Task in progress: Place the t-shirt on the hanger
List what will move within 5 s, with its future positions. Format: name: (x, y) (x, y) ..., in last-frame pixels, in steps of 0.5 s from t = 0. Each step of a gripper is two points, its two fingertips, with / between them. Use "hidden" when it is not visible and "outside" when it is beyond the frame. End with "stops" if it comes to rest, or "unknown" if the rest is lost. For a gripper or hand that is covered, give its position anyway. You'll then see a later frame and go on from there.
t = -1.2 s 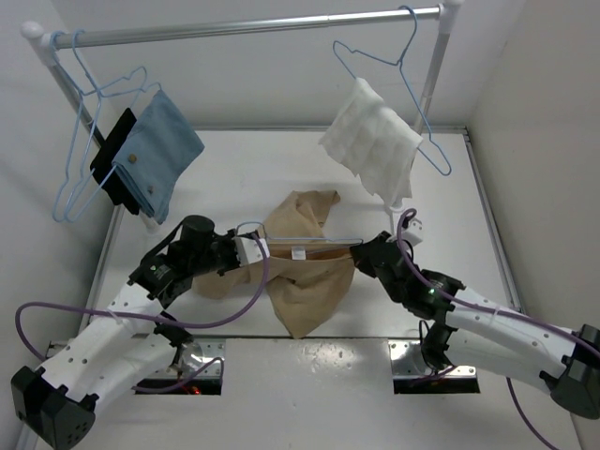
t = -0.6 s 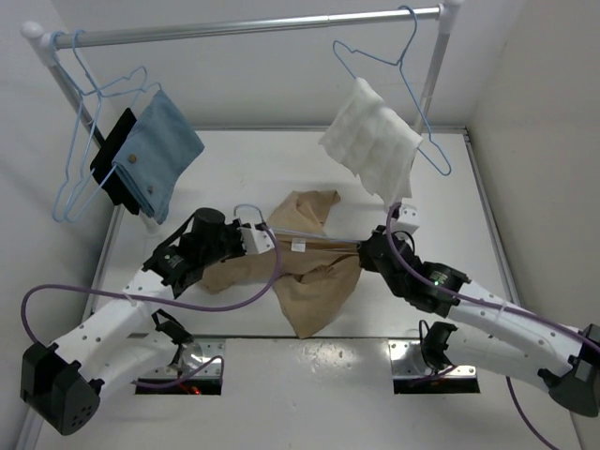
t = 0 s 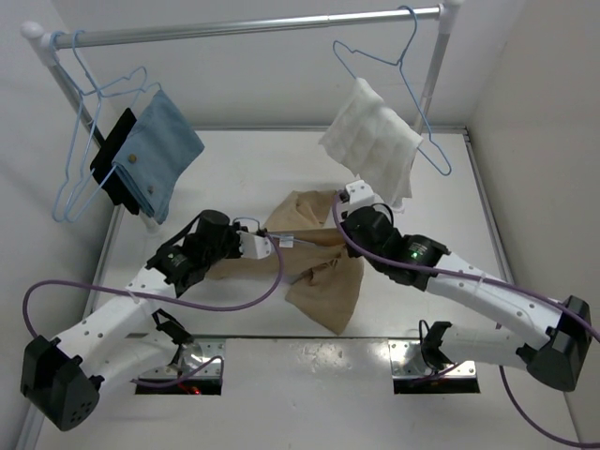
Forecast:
tan t-shirt: (307, 258) (308, 252) (310, 253) (310, 254) (311, 255) (322, 255) (337, 248) (321, 220) (303, 205) (308, 177) (311, 158)
blue wire hanger: (276, 247) (270, 245) (271, 248) (283, 248) (304, 246) (316, 240) (329, 216) (322, 169) (323, 139) (341, 101) (340, 77)
robot's left gripper: (227, 229)/(227, 230) (248, 242)/(248, 243) (253, 245)/(253, 246) (252, 237)/(252, 238) (247, 228)/(250, 237) (239, 209)/(248, 234) (251, 191)/(259, 218) (220, 142)/(251, 180) (214, 171)/(245, 206) (238, 167)/(263, 202) (235, 175)/(259, 210)
robot's right gripper: (348, 232)/(349, 232) (314, 241)/(329, 227) (305, 248)/(321, 226) (291, 246)/(292, 244) (317, 247)/(318, 245) (332, 244)/(333, 243) (343, 221)/(344, 219) (343, 150)/(345, 148) (335, 103)/(337, 102) (360, 107)/(363, 106) (328, 78)/(330, 78)

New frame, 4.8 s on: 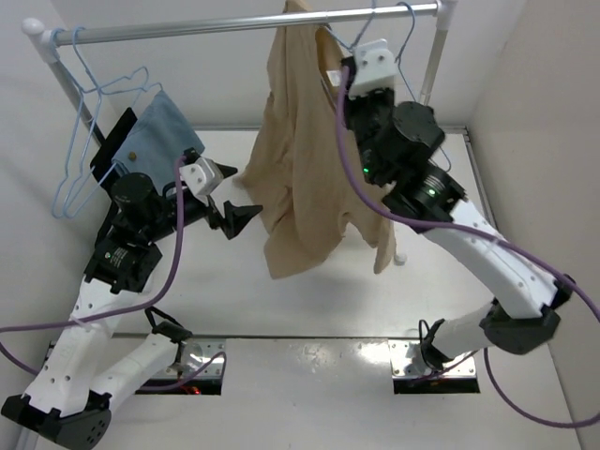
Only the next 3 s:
tan t-shirt: (314, 153) (308, 164) (317, 168) (324, 171) (329, 170) stops
blue wire hanger: (349, 74) (331, 80) (350, 82) (357, 93) (356, 98) stops
robot's left gripper: (238, 170)/(262, 205) (231, 175)/(256, 211) (226, 179)/(252, 216) (220, 179)/(248, 215) (218, 180)/(246, 217) (206, 222)/(234, 244) (201, 234)/(229, 255)
robot's right gripper: (358, 74)/(360, 73) (330, 78)/(332, 77) (357, 81)/(359, 81) (355, 98)/(378, 94) (364, 107)/(408, 92) (318, 251)/(343, 229) (367, 279)/(397, 288)

